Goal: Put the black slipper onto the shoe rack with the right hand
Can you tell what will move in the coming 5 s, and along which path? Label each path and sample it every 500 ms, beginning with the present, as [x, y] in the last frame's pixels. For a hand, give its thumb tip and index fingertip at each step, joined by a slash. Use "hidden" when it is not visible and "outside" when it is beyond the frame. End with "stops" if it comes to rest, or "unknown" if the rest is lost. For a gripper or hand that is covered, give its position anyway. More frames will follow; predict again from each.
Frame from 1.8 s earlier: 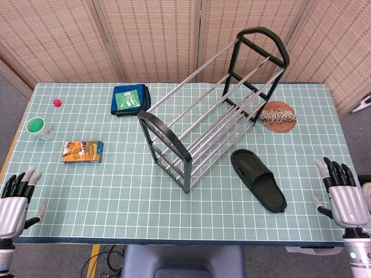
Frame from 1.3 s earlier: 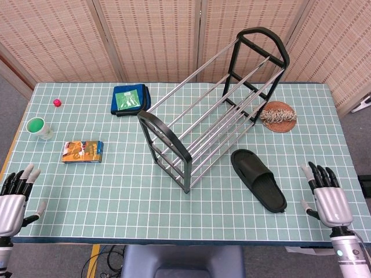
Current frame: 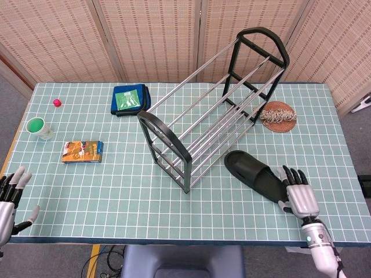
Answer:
black slipper: [257, 177] [257, 176] [257, 176] [257, 176] [257, 175] [257, 175] [257, 175] [257, 175] [256, 175] [263, 173] [274, 174]
right robot hand: [280, 203]/[279, 169] [292, 194]/[292, 159] [280, 203]/[278, 169] [277, 199]/[277, 166] [281, 192]/[281, 159] [282, 190]/[279, 156] [276, 190]/[270, 158] [273, 190]/[266, 159] [272, 190]/[265, 162] [279, 191]/[276, 161] [284, 196]/[291, 166]

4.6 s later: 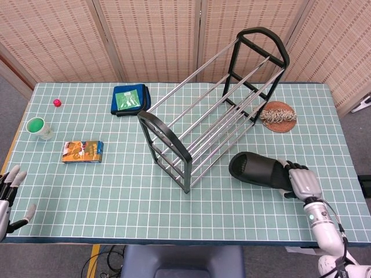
black slipper: [265, 172] [277, 174] [274, 171] [259, 160] [249, 152] [238, 144] [230, 137] [223, 133] [219, 132] [219, 137] [219, 138]
left robot hand: [34, 205]/[26, 173] [35, 204]/[26, 170] [30, 204]/[21, 170] [27, 206]/[16, 171] [22, 207]/[9, 172] [18, 208]/[4, 173] [16, 209]/[2, 174] [15, 210]/[1, 175] stops
right robot hand: [281, 191]/[279, 160] [285, 197]/[294, 167] [280, 191]/[292, 163] [266, 181]/[276, 153] [256, 173]/[265, 145] [246, 165]/[254, 137] [238, 159]/[247, 131] [233, 154]/[241, 128] [230, 153]/[238, 127] [231, 155]/[237, 124] [230, 160]/[235, 129]

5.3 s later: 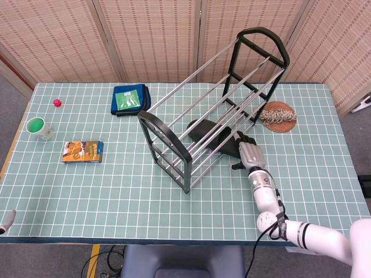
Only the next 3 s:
left robot hand: [14, 211]/[0, 177] [16, 210]/[2, 175] [17, 209]/[2, 173] [17, 209]/[3, 174] [18, 209]/[5, 174] [23, 200]/[12, 167] [30, 197]/[22, 164]
right robot hand: [230, 164]/[233, 131] [239, 165]/[242, 132] [246, 168]/[251, 137] [241, 173]/[243, 143] [245, 175]/[248, 144] [282, 180]/[283, 144] [305, 189]/[308, 155]

